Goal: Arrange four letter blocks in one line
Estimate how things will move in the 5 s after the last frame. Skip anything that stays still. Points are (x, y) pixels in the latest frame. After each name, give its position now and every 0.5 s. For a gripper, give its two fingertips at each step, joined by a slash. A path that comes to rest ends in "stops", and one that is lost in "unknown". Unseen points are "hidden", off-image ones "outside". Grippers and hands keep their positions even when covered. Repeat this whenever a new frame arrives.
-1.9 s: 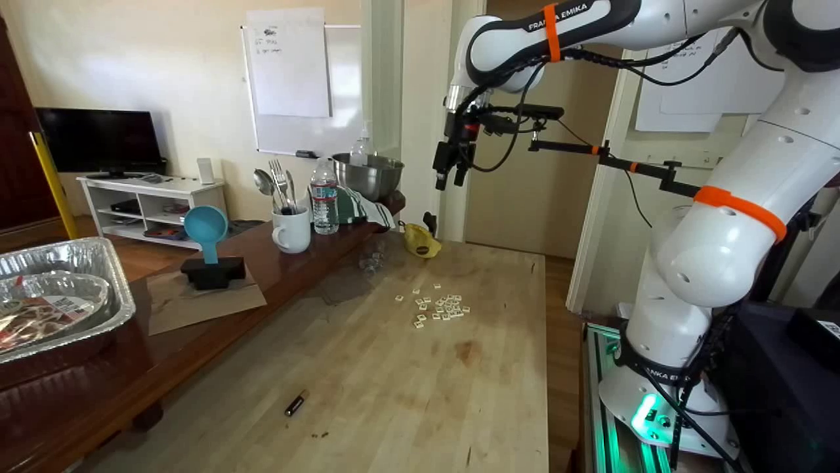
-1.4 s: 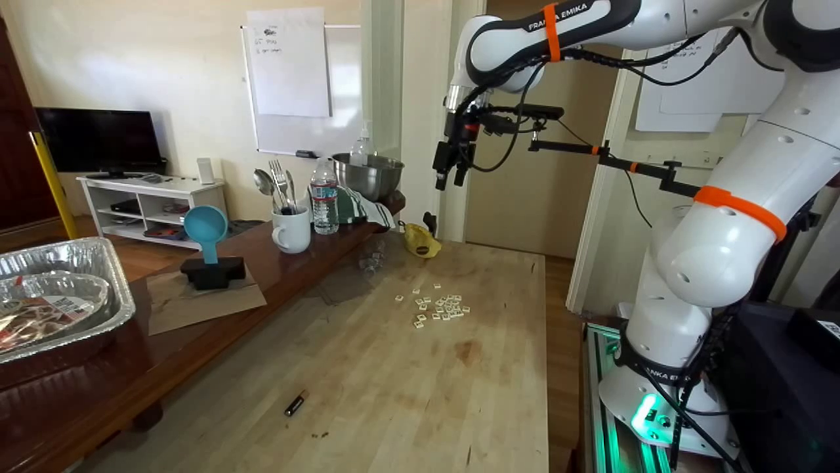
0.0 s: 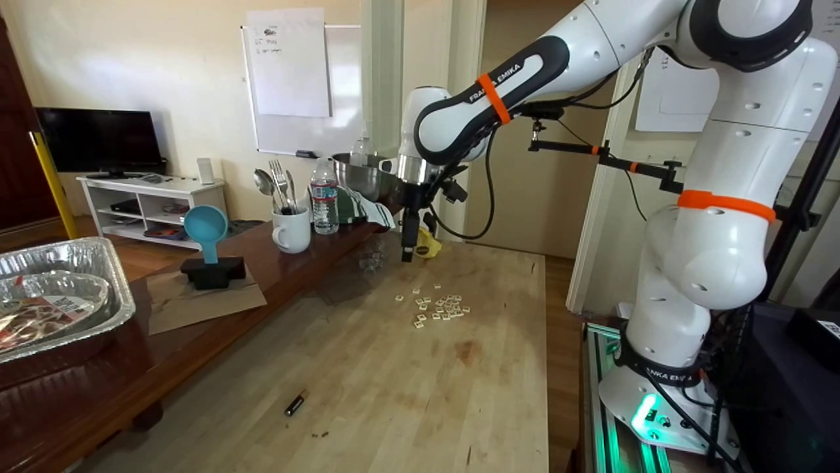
gripper: (406, 247)/(408, 261) (406, 254)/(409, 270) (417, 283)/(421, 294) (413, 305)/(413, 305) (415, 315)/(415, 315) (420, 321)/(420, 321) (419, 322)/(419, 323) (413, 325)/(413, 325) (405, 325)/(405, 326) (398, 316)/(398, 316) (404, 306)/(404, 306)

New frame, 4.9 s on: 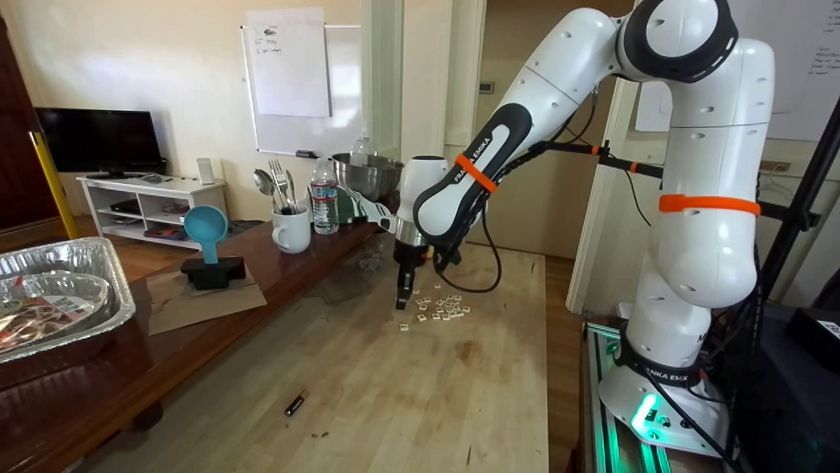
gripper: (400, 308)/(400, 308) (415, 304)/(416, 304) (423, 303)/(423, 303) (427, 306)/(427, 306) (425, 307)/(425, 307) (424, 314)/(424, 314) (419, 315)/(419, 316) (415, 316)/(415, 316) (413, 317)/(413, 317) stops

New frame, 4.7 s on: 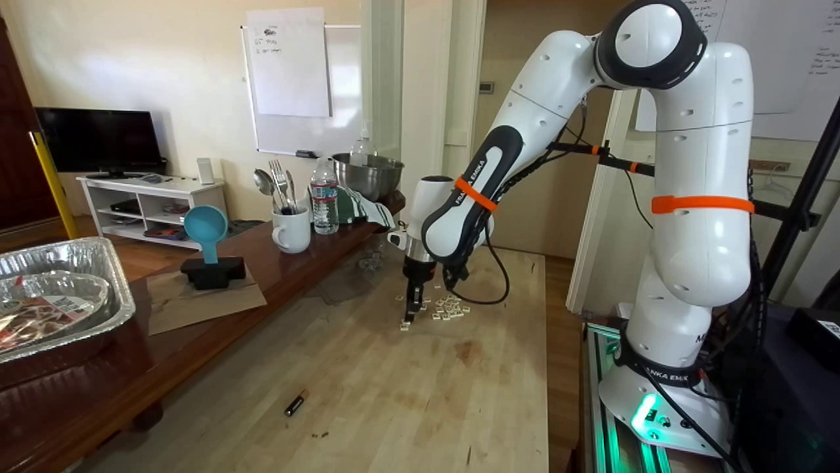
gripper: (409, 319)/(409, 319) (409, 320)/(409, 320) (409, 320)/(409, 320) (408, 322)/(408, 322) (405, 322)/(405, 322) (411, 317)/(411, 317) (432, 313)/(432, 313) (435, 311)/(435, 311) (433, 313)/(433, 313) (429, 312)/(430, 312) (422, 313)/(422, 313)

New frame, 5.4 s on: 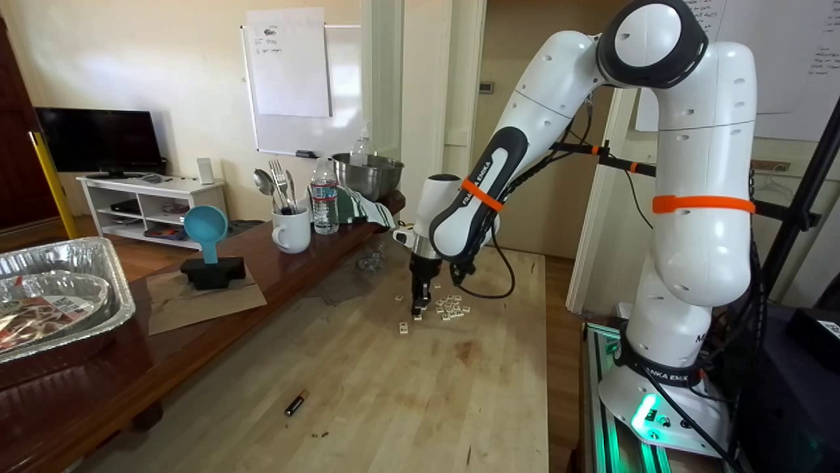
cream letter tile: (417, 318) (411, 318) (407, 318) (405, 319) stops
gripper: (415, 313)/(415, 313) (409, 313)/(409, 314) (405, 314)/(405, 315) (404, 315)/(404, 315) (402, 315)/(402, 316) (400, 316)/(400, 317) (399, 317)/(399, 317) (398, 317)/(398, 317) (394, 314)/(394, 314) (415, 314)/(415, 314) (435, 302)/(435, 302)

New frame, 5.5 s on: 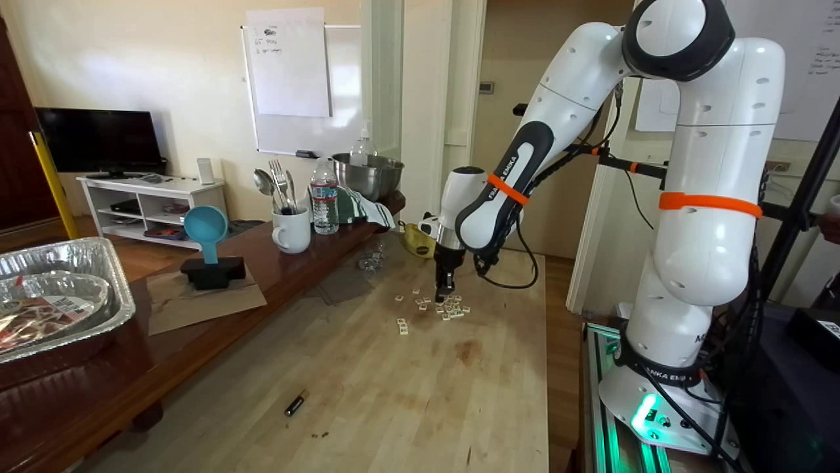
cream letter tile: (438, 310) (436, 311) (434, 311) (431, 311) (423, 313) (417, 314) (412, 315) (409, 315) stops
gripper: (439, 301)/(439, 301) (440, 305)/(440, 305) (438, 308)/(438, 308) (431, 308)/(431, 308) (422, 310)/(422, 310) (416, 311)/(416, 311) (412, 311)/(412, 311) (408, 311)/(408, 311) stops

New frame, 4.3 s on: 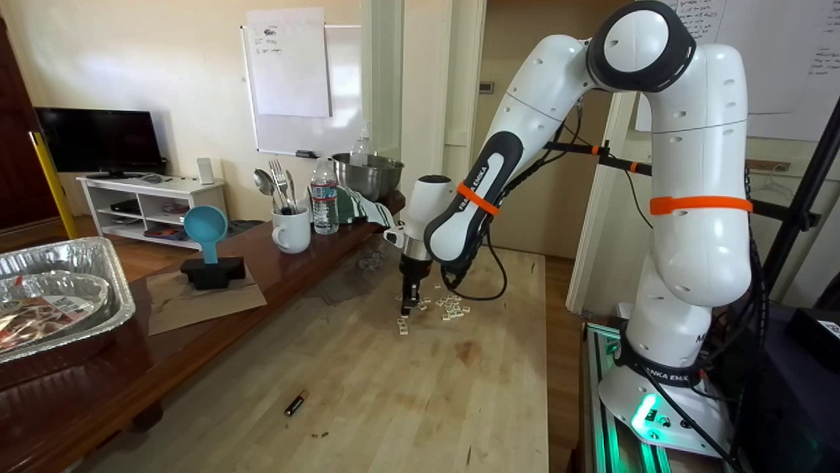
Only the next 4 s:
gripper: (405, 313)/(405, 313) (404, 314)/(404, 314) (403, 314)/(403, 314) (402, 313)/(402, 313) (396, 312)/(396, 312) (394, 305)/(394, 316) (399, 294)/(400, 315) stops

